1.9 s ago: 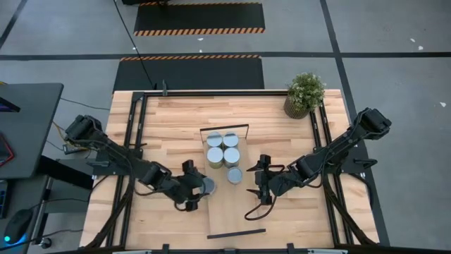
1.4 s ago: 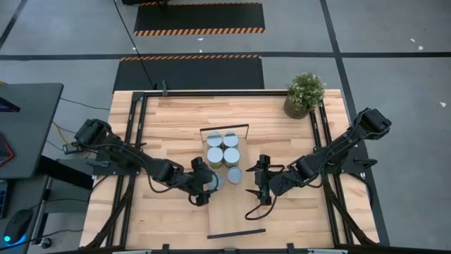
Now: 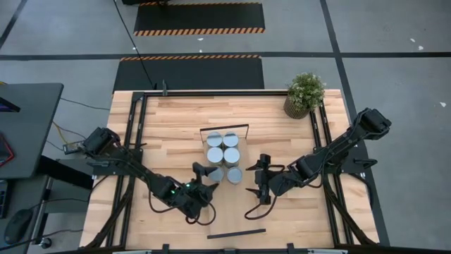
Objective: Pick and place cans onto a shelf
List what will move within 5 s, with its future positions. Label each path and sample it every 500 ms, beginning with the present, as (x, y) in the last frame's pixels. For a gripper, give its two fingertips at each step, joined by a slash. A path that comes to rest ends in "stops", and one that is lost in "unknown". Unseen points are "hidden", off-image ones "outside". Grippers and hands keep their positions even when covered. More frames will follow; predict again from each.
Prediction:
robot's left gripper: (217, 168)/(218, 184) (218, 170)/(220, 187) (218, 170)/(220, 187) (218, 172)/(221, 189) (218, 171)/(221, 189) (218, 172)/(220, 189) (211, 174)/(214, 194) (196, 180)/(202, 199) stops
robot's right gripper: (246, 189)/(247, 171) (243, 183)/(246, 166) (240, 181)/(244, 164) (269, 186)/(271, 169) (287, 189)/(288, 172) (291, 190)/(292, 177) (270, 192)/(270, 177) (246, 198)/(247, 184) (243, 200)/(243, 183) (254, 189)/(256, 170) (278, 187)/(281, 169)

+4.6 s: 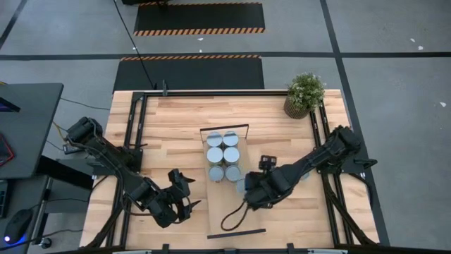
short silver can: (301, 173) (301, 173) (301, 173) (301, 173) hidden hidden hidden hidden hidden hidden (247, 208)
robot's left gripper: (196, 181)/(201, 201) (196, 181)/(201, 201) (196, 179)/(202, 199) (196, 180)/(201, 199) (196, 180)/(201, 199) (196, 179)/(202, 199) (196, 179)/(201, 198) (196, 179)/(201, 198) (195, 181)/(200, 201) (194, 172)/(198, 187) (188, 157)/(190, 162)
robot's right gripper: (259, 188)/(261, 170) (283, 184)/(288, 168) (294, 179)/(299, 163) (301, 179)/(305, 163) (286, 185)/(289, 171) (270, 197)/(272, 182) (248, 212)/(252, 196) (244, 217)/(250, 201) (245, 216)/(251, 200) (254, 199)/(258, 181) (267, 185)/(270, 170)

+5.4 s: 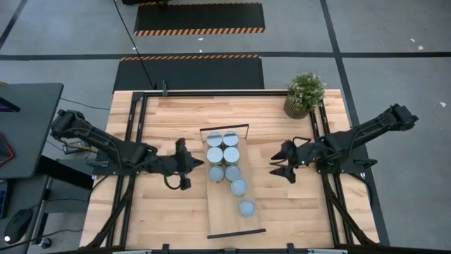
robot's left gripper: (203, 161)/(203, 161) (194, 150)/(194, 150) (181, 136)/(181, 136) (174, 133)/(174, 133) (164, 127)/(164, 127) (171, 136)/(171, 137) stops
robot's right gripper: (270, 173)/(271, 160) (276, 156)/(275, 141) (287, 139)/(288, 122) (288, 133)/(290, 117) (287, 130)/(290, 115) (284, 124)/(289, 114) stops

